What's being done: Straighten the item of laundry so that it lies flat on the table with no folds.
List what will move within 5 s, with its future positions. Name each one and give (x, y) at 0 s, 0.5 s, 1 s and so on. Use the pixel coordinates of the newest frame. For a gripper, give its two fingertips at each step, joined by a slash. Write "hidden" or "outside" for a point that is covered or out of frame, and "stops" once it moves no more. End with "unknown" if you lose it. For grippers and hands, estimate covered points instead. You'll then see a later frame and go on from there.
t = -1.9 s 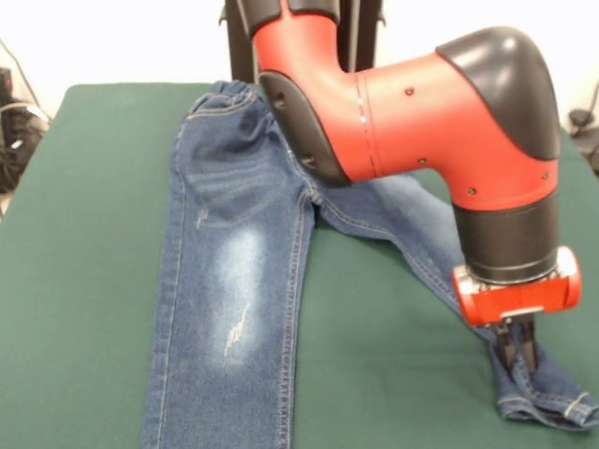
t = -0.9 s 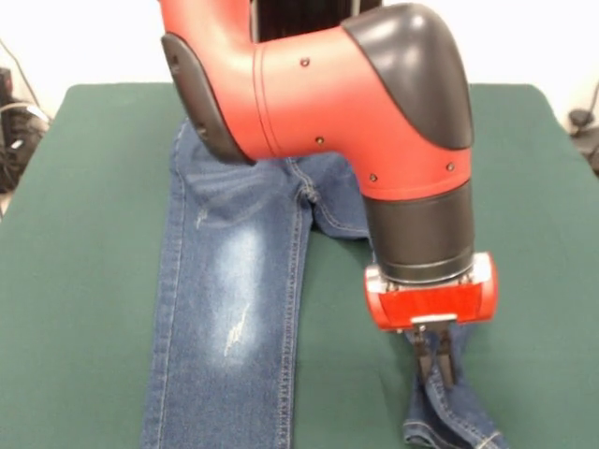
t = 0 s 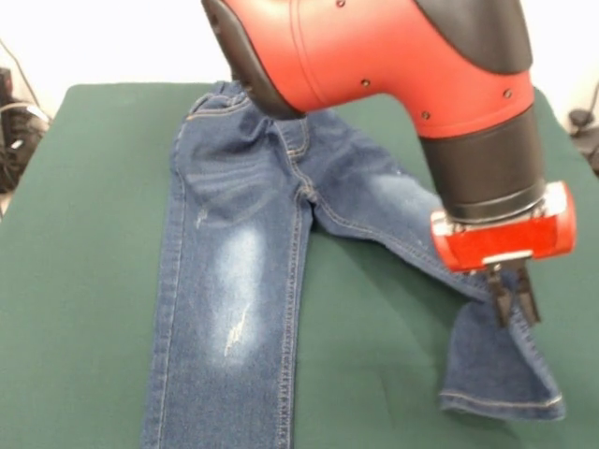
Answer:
blue jeans: (305, 266) (310, 262) (309, 261) (307, 263) (305, 264) (301, 268) (290, 275) (279, 281) stops
gripper: (525, 328)/(525, 328) (564, 296)/(564, 296) (572, 290)/(572, 290) (520, 340)/(520, 340) (503, 369)/(503, 369) (486, 367)/(486, 367) (405, 398)/(405, 398) (299, 447)/(299, 447) outside outside outside

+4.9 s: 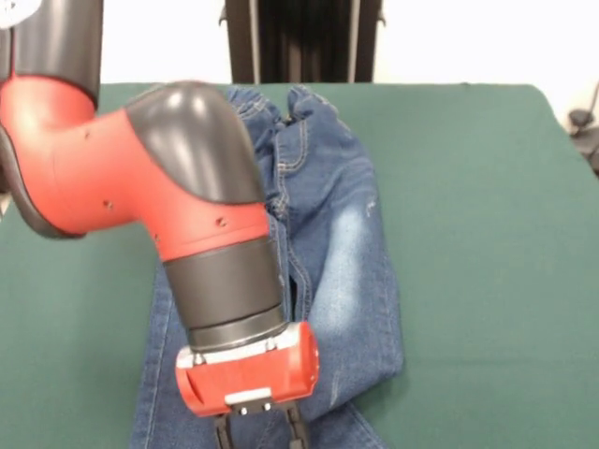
gripper: outside (309, 428)/(250, 437) (301, 369)/(234, 375) (312, 278)/(247, 283) (300, 295)/(238, 298) (297, 321)/(238, 323) (343, 311)/(288, 313) (413, 321)/(355, 325) (376, 374)/(313, 375) (313, 415)/(255, 413) (327, 425)/(278, 425)

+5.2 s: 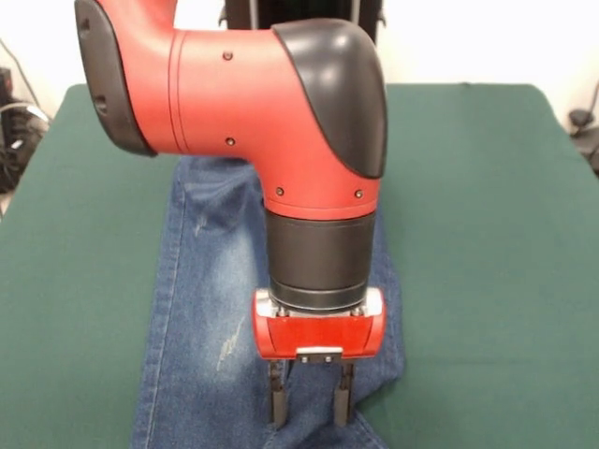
gripper: (333, 424)/(286, 424) (332, 430)/(285, 430) (331, 438)/(284, 437) (331, 425)/(283, 424) (338, 424)/(284, 423) (331, 430)/(277, 428) (340, 432)/(286, 431) (345, 435)/(294, 434) (350, 438)/(299, 437) (363, 447)/(311, 446) outside

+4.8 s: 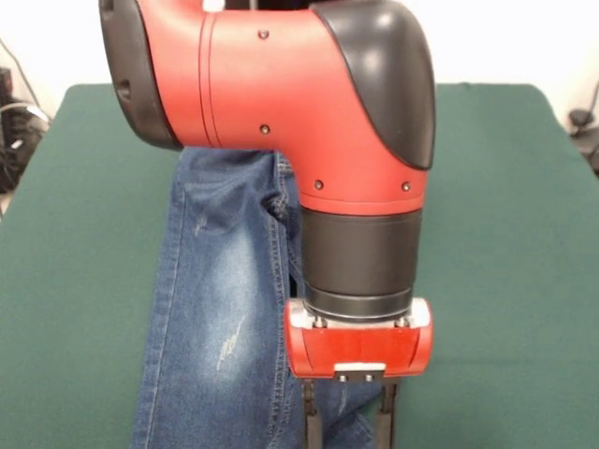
blue jeans: (275, 283) (275, 283) (275, 283) (276, 284) (277, 285) (278, 286) (280, 287) (287, 288) (295, 289) (295, 289) (287, 289)

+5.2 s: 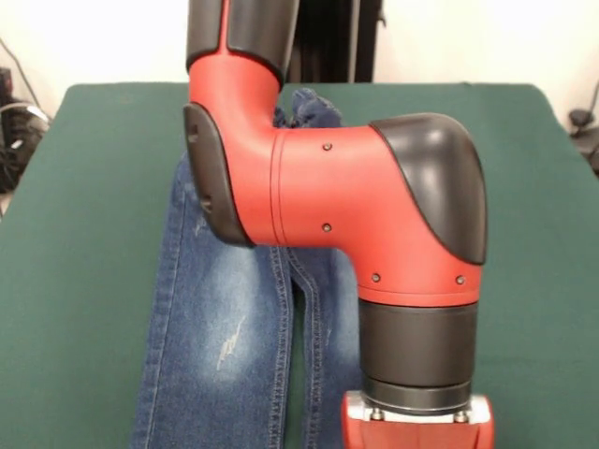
gripper: outside outside outside (422, 439)/(349, 431) (300, 266)/(242, 257) (232, 223)/(179, 211) (207, 210)/(158, 198) (276, 128)/(232, 117) (297, 78)/(254, 68) (285, 107)/(241, 97) (310, 115)/(266, 107)

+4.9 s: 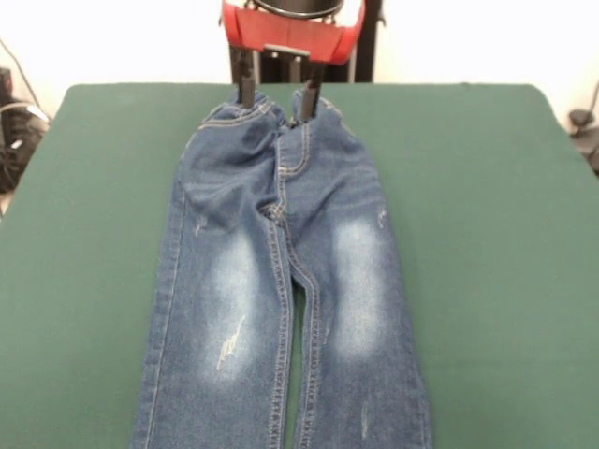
gripper: (304, 116)/(260, 108) (335, 108)/(291, 101) (351, 107)/(308, 102) (358, 125)/(319, 119) (380, 113)/(342, 108) (375, 80)/(338, 74) (314, 132)/(280, 124) (311, 133)/(280, 126) (331, 58)/(298, 51) (335, 57)/(300, 49) (338, 87)/(304, 81)

